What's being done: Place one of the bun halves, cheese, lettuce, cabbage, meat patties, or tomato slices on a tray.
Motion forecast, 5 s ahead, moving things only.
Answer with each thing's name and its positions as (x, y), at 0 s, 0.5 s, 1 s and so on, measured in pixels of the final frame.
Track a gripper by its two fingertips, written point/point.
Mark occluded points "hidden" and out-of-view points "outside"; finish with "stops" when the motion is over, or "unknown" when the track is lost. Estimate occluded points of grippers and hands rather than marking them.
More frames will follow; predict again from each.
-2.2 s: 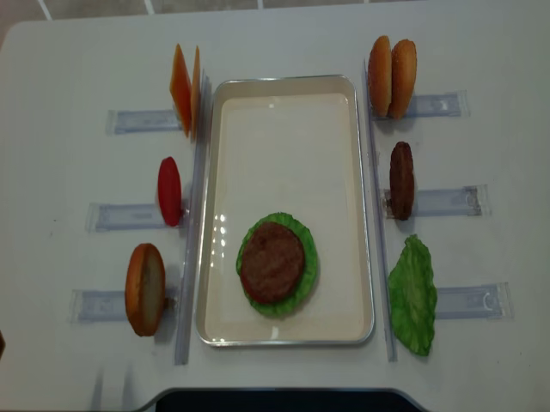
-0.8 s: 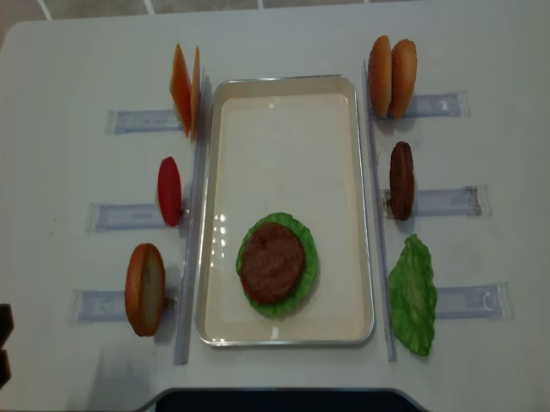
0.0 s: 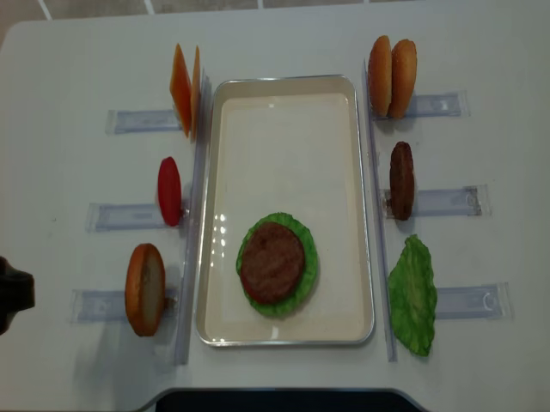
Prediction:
black robot gripper: (33, 288)/(33, 278) (54, 274)/(57, 264) (67, 268)/(73, 255) (76, 263)/(86, 243) (60, 211)/(86, 203) (68, 162)/(97, 158) (84, 119)/(112, 115) (95, 88)/(121, 84) (104, 86)/(130, 82) (121, 88)/(146, 85) (140, 84)/(165, 81)

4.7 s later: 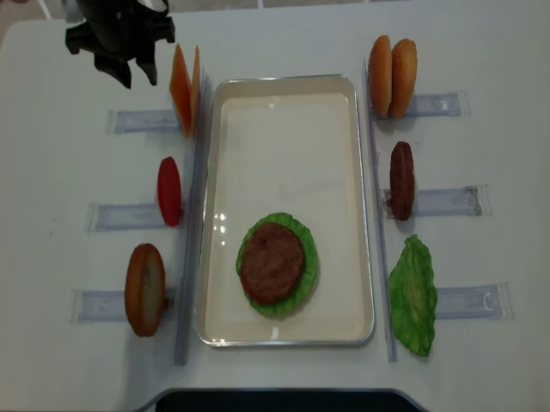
black robot gripper: (130, 88)/(155, 85) (145, 82)/(171, 78) (165, 70)/(191, 66) (170, 67)/(196, 63) (172, 64)/(198, 60) (177, 74)/(202, 71) (181, 84)/(205, 81) (183, 89)/(204, 87) (185, 90)/(195, 88) (187, 84)/(192, 83) (189, 75)/(194, 74)

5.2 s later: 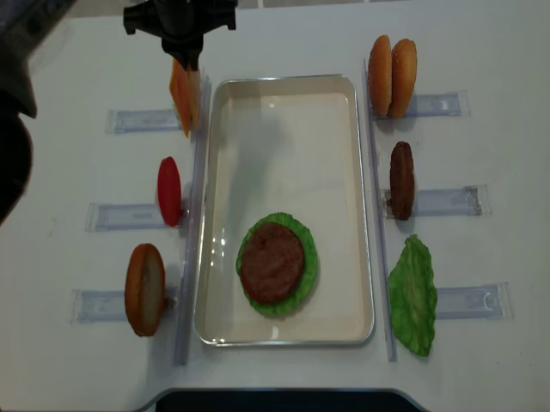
orange cheese slice: (192, 85) (194, 94) (196, 103) (206, 124) (225, 152) (252, 178) (265, 203) (271, 228) (269, 238) stops
black robot gripper: (189, 71)/(195, 70) (190, 82)/(196, 80) (191, 92)/(196, 89) (203, 118)/(207, 114) (220, 146)/(223, 141) (245, 175)/(247, 170) (259, 199)/(260, 195) (264, 222)/(264, 218) (262, 232)/(262, 229) stops

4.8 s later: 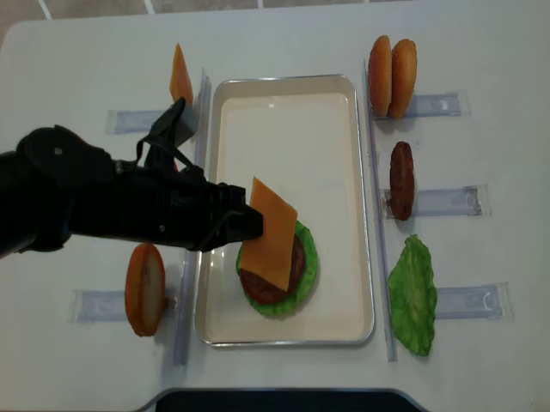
orange cheese slice: (268, 235) (271, 240) (274, 244) (275, 248) (273, 251) (268, 259) (266, 264) stops
black robot gripper: (261, 229)/(261, 226) (265, 234)/(265, 230) (268, 238)/(268, 234) (269, 241)/(269, 238) (268, 245)/(268, 242) (266, 253)/(262, 246) (257, 248)/(253, 239) (218, 226)/(214, 216) (166, 199)/(161, 188) (121, 195)/(119, 182) (78, 200)/(82, 188)

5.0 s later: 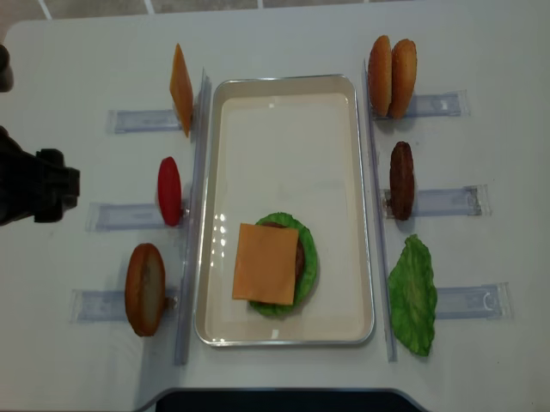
black robot gripper: (75, 201)/(79, 188) (67, 204)/(72, 190) (60, 206)/(68, 191) (47, 212)/(52, 198) (50, 267)/(55, 260) (35, 311)/(68, 318) (22, 319)/(67, 330) (12, 318)/(53, 329) (1, 322)/(19, 324) (0, 326)/(4, 327) outside

